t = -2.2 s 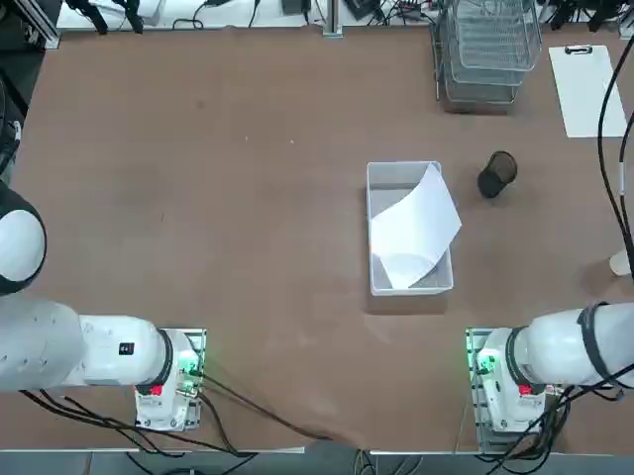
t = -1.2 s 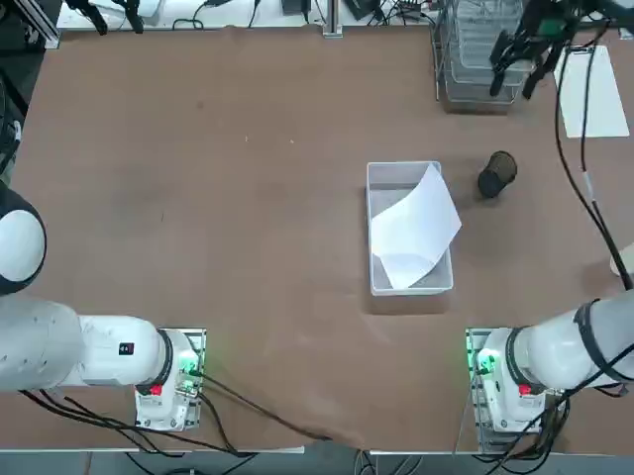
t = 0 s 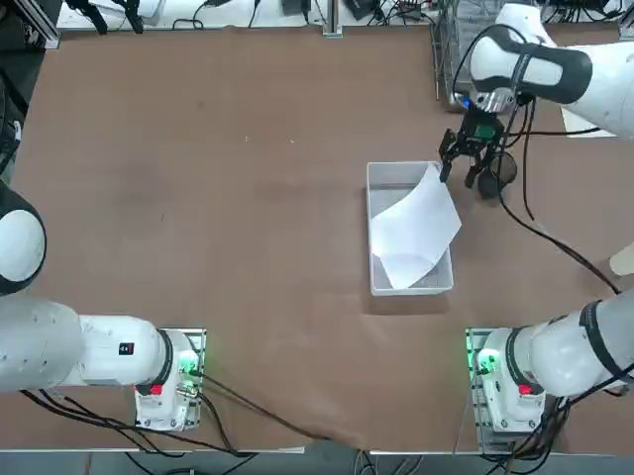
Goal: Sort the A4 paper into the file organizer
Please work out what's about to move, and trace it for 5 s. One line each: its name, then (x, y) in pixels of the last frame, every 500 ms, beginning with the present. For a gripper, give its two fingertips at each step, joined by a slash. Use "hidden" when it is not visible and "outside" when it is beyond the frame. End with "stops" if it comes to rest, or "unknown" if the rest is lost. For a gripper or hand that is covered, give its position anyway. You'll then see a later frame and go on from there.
white A4 paper sheet: (415, 230) (415, 230) (415, 230) (415, 230) (427, 198) (444, 156) (465, 106) (492, 38) (495, 3) (497, 3) (509, 6)
right gripper: (442, 182)/(468, 187) (441, 199)/(465, 203) (441, 210)/(464, 213) (443, 215)/(460, 216) (459, 185)/(471, 185) (478, 143)/(486, 143) (502, 91)/(506, 92) (527, 32)/(531, 34) outside outside outside

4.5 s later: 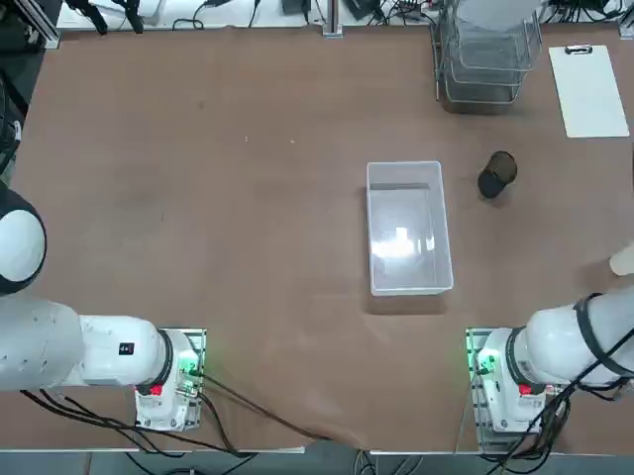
white A4 paper sheet: (497, 3) (509, 6) (514, 5) (517, 4) (497, 4) (492, 6) (496, 7) (500, 7) (499, 6) (494, 6) (492, 4)
right gripper: outside outside outside outside (505, 11)/(508, 16) (510, 19)/(513, 23) (517, 23)/(520, 27) (524, 21)/(527, 25) (521, 20)/(523, 25) (514, 17)/(516, 22) (512, 15)/(514, 19)

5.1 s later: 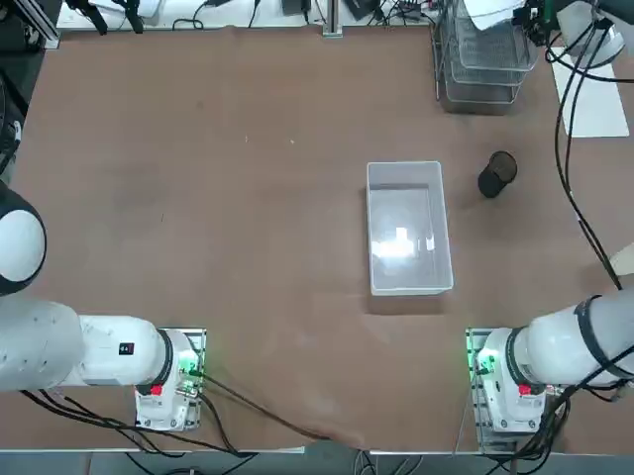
white A4 paper sheet: (491, 4) (487, 2) (487, 4) (488, 5) (486, 3) (485, 3) (487, 11) (491, 24) stops
right gripper: (512, 14)/(513, 19) (504, 12)/(505, 17) (500, 17)/(501, 22) (497, 21)/(498, 26) (493, 15)/(494, 20) (488, 15)/(488, 28) (488, 19)/(493, 40) (492, 25)/(509, 51) (505, 24)/(530, 46) (522, 21)/(552, 35) (538, 18)/(574, 24)

